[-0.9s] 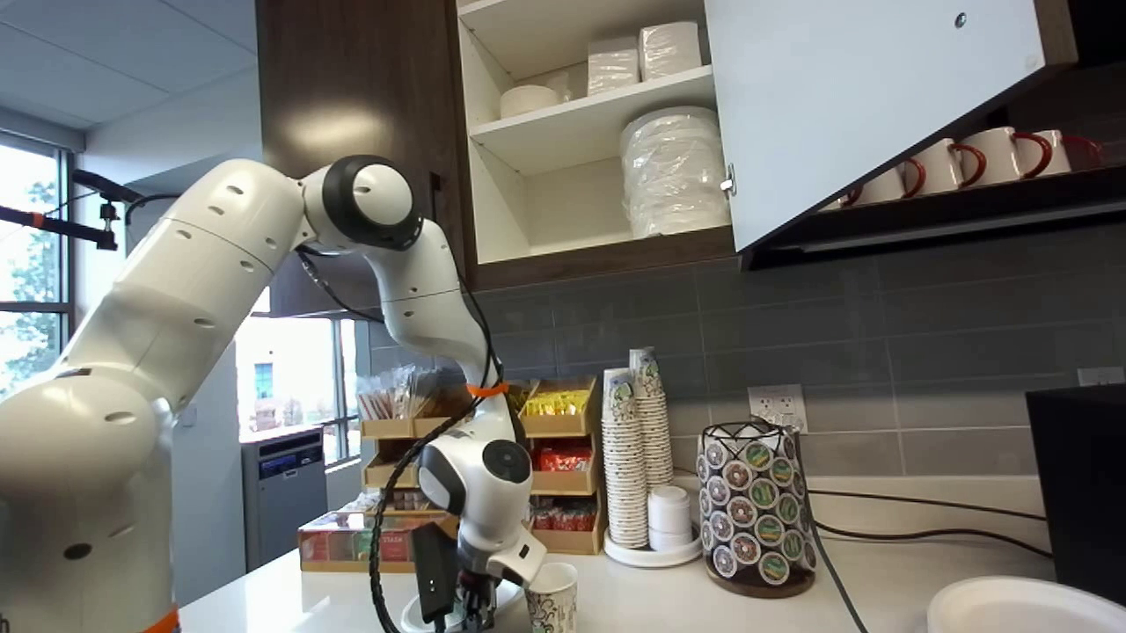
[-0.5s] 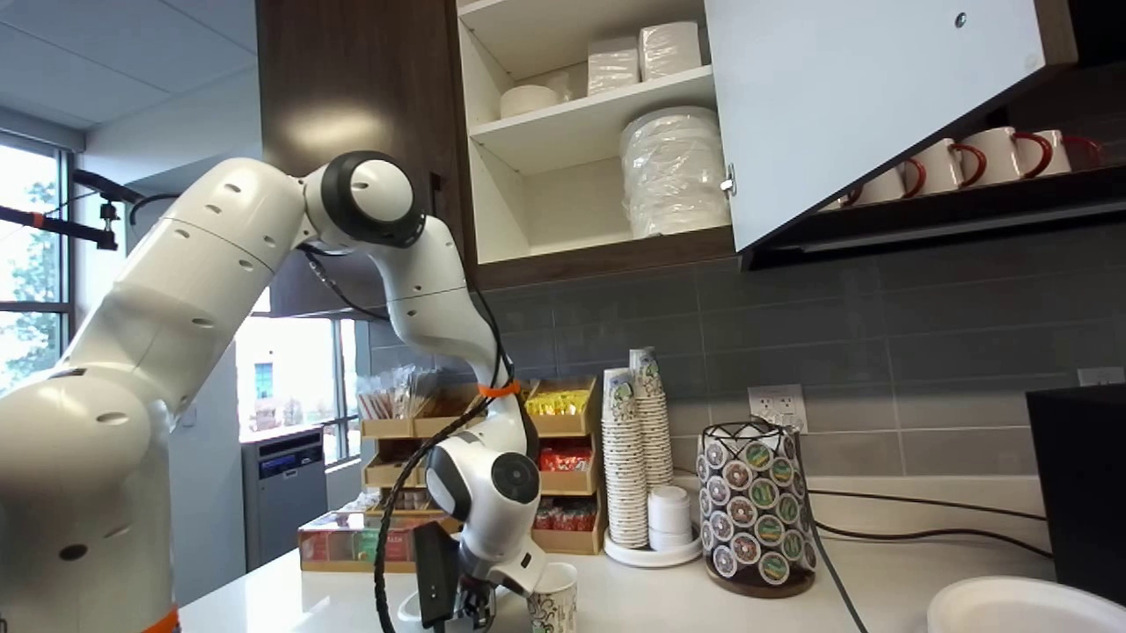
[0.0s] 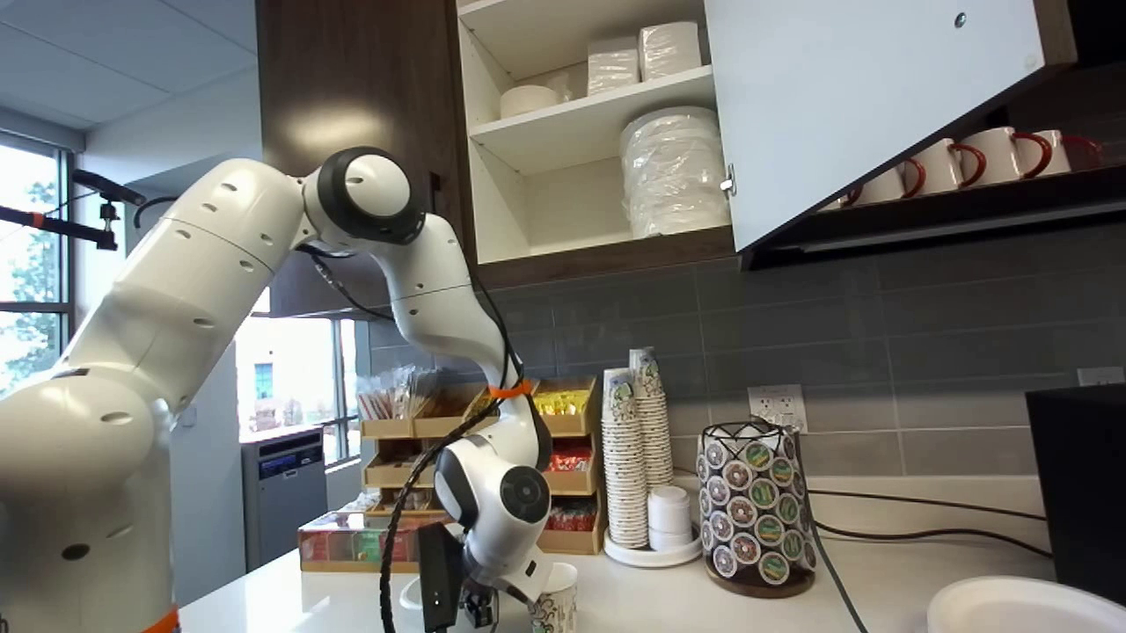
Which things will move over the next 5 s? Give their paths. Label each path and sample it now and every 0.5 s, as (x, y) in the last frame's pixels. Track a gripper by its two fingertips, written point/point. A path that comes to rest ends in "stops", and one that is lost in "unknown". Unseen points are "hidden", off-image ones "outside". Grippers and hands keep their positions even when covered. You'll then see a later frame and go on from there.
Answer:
white paper plate: (459, 589) (464, 568) (468, 541) (472, 514) (476, 486) (479, 447) (483, 414) (485, 396) (483, 372) (480, 350) (483, 342)
patterned paper cup: hidden hidden hidden hidden hidden (470, 426) (475, 396) (477, 378) (472, 352) (468, 327) (470, 320)
gripper: (463, 605)/(463, 603) (468, 585)/(467, 583) (475, 543)/(475, 541) (478, 503)/(478, 502) (479, 495)/(479, 494) (486, 454)/(486, 452) (487, 425)/(487, 424) (494, 409)/(494, 408) (487, 379)/(487, 378) (478, 357)/(477, 355) (479, 354)/(479, 353)

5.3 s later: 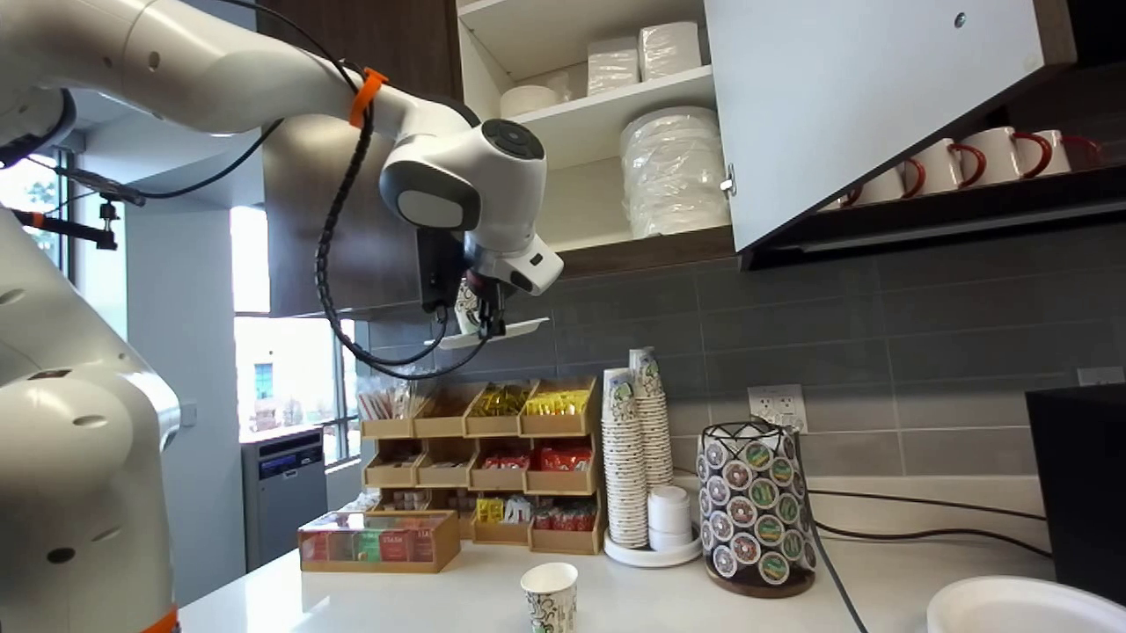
white paper plate: (486, 332) (490, 305) (494, 283) (496, 257) (502, 234) (519, 227) (543, 226) (557, 230) (562, 237) stops
patterned paper cup: (472, 309) (472, 282) (473, 260) (475, 234) (481, 211) (496, 204) (520, 205) (535, 210) (541, 215) stops
gripper: (484, 340)/(484, 339) (488, 301)/(488, 300) (489, 296)/(489, 294) (496, 259)/(495, 257) (499, 236)/(499, 235) (515, 229)/(514, 228) (540, 230)/(540, 229) (554, 235)/(554, 234) (553, 243)/(553, 242) (552, 245)/(552, 244) (554, 250)/(551, 235)

